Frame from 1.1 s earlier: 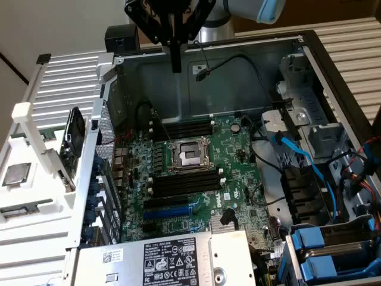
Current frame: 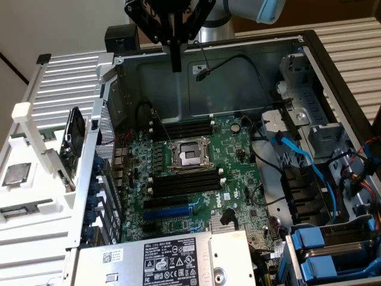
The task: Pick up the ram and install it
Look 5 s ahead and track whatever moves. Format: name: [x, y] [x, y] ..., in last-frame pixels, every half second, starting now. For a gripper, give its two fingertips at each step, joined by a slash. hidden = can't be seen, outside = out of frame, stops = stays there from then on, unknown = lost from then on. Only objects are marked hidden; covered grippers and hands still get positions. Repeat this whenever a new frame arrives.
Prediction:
black robot gripper: [175, 71]/[179, 71] [175, 69]/[179, 69] [174, 66]/[179, 66] [174, 63]/[178, 63] [173, 60]/[177, 60] [167, 61]/[171, 61] [161, 61]/[166, 61] [154, 62]/[159, 62] [143, 64]/[148, 64] [134, 65]/[138, 65] [125, 66]/[130, 66]

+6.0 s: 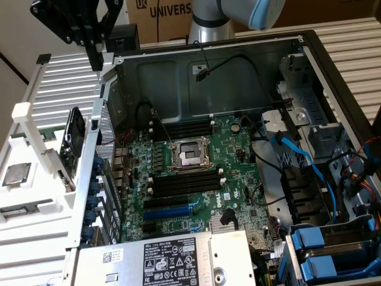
black robot gripper: [95, 71]/[100, 70] [78, 74]/[83, 74] [62, 77]/[67, 77] [45, 80]/[51, 79] [31, 82]/[36, 82] [17, 84]/[22, 84] [5, 87]/[7, 86] outside outside outside outside

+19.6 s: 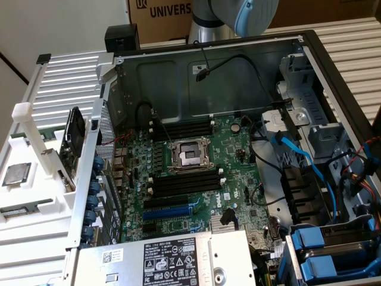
black robot gripper: outside outside outside outside outside outside outside [1, 174]/[6, 173] [4, 182]/[10, 181] [6, 188]/[11, 187] [7, 192]/[12, 191]

